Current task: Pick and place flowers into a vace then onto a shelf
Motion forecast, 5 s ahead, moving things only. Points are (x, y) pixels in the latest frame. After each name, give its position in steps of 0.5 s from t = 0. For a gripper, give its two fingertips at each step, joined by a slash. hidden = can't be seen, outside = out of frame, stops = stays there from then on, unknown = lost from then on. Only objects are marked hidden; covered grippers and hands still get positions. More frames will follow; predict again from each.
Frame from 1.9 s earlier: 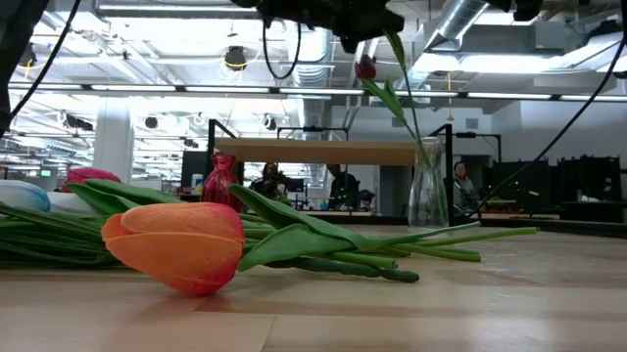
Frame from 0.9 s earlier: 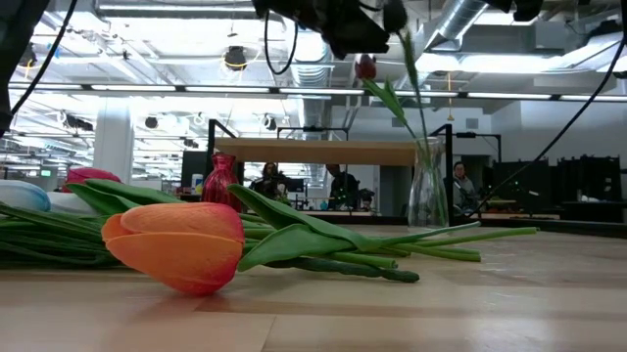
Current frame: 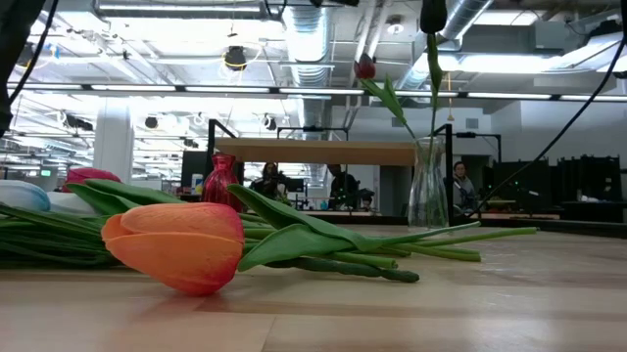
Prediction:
orange tulip: (253, 242) (253, 242) (253, 242) (253, 242) (253, 242) (253, 237) (260, 201) hidden hidden hidden hidden
robot's right gripper: outside outside outside (325, 113)/(311, 118) (359, 244)/(339, 235) (359, 257)/(344, 249) (345, 223)/(343, 222) (306, 47)/(306, 48) outside outside outside

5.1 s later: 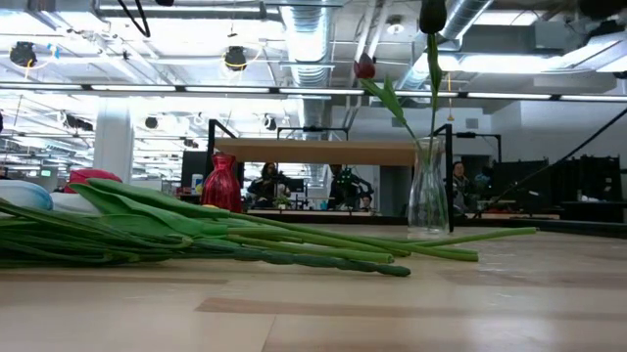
orange tulip: hidden (434, 24) (426, 64) (425, 75) (424, 86) (422, 102) (416, 108) (409, 110) (403, 112) stops
robot's right gripper: outside outside (427, 18)/(427, 18) (421, 27)/(421, 28) (416, 42)/(418, 45) (416, 57)/(423, 62) (436, 71)/(444, 77) (463, 74)/(469, 77) (484, 57)/(480, 65) (474, 52)/(467, 65) (353, 112)/(358, 118)

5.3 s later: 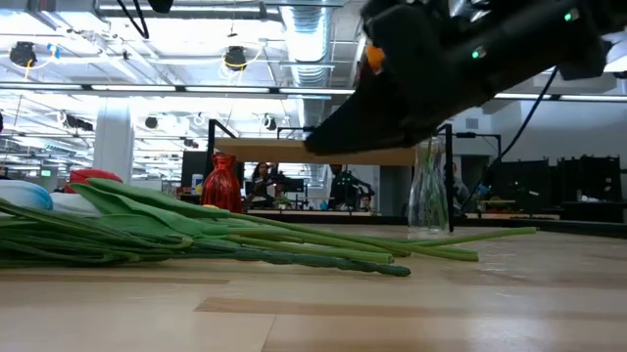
bright red tulip: (220, 214) (220, 214) (220, 214) (219, 214) (212, 212) (191, 200) (163, 175) hidden hidden hidden hidden
robot's right gripper: (305, 148)/(313, 151) (250, 181)/(262, 181) (254, 202)/(264, 201) (266, 223)/(274, 222) (272, 226)/(274, 225) (269, 221)/(269, 221) (260, 177)/(260, 177) (292, 45)/(292, 45) outside outside outside

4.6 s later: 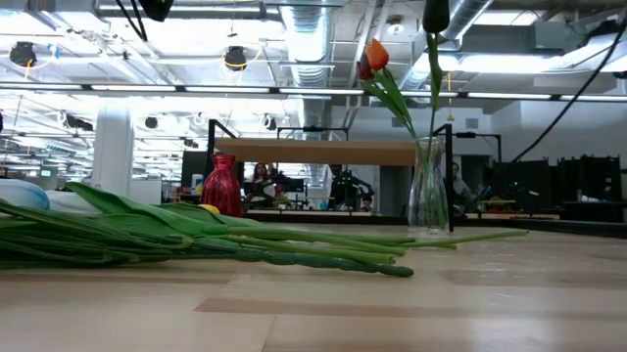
bright red tulip: hidden hidden hidden hidden (446, 11) (433, 16) (421, 26) (409, 37) (404, 41) stops
robot's right gripper: outside outside outside (469, 6)/(469, 6) (438, 21)/(438, 21) (421, 37)/(421, 37) (418, 41)/(418, 41) (414, 44)/(414, 44) (408, 56)/(408, 56) stops

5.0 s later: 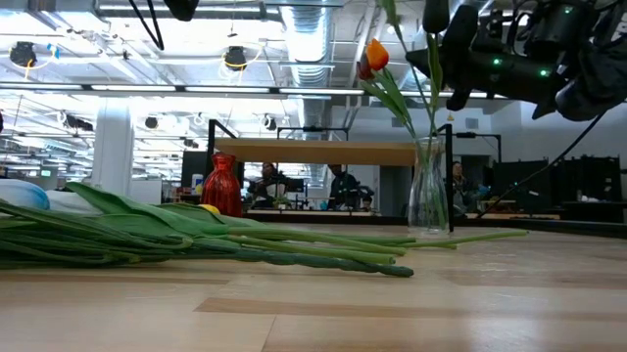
black-purple tulip: (435, 93) (432, 94) (430, 94) (430, 94) (433, 94) (441, 93) (449, 92) (452, 92) (437, 93) (434, 93) (444, 93)
bright red tulip: (403, 41) (397, 57) (393, 69) (389, 77) (389, 84) (402, 98) (419, 126) (418, 123) (418, 130) stops
robot's right gripper: (406, 56)/(406, 56) (395, 66)/(395, 66) (394, 69)/(394, 69) (392, 74)/(393, 77) (390, 77)/(392, 82) (406, 73)/(408, 78) (412, 73)/(414, 78) (409, 78)/(410, 81) (402, 71)/(403, 73) (396, 78)/(397, 80) (412, 82)/(413, 84)

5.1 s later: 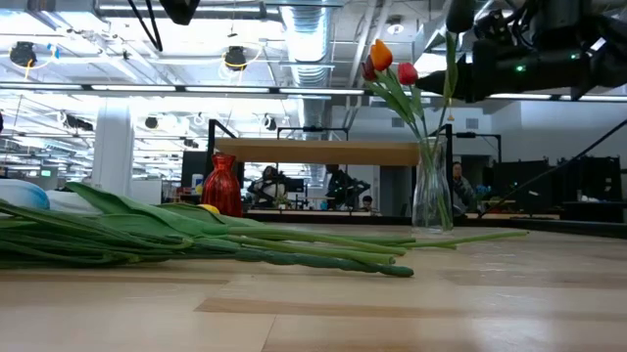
robot's right gripper: (415, 84)/(416, 85) (433, 90)/(435, 91) (457, 96)/(460, 96) (483, 48)/(483, 50) (439, 3)/(438, 4) (319, 5)/(320, 6) (263, 99)/(267, 101) (271, 152)/(274, 153) (255, 173)/(258, 174) (240, 219)/(243, 217) (255, 237)/(258, 235)

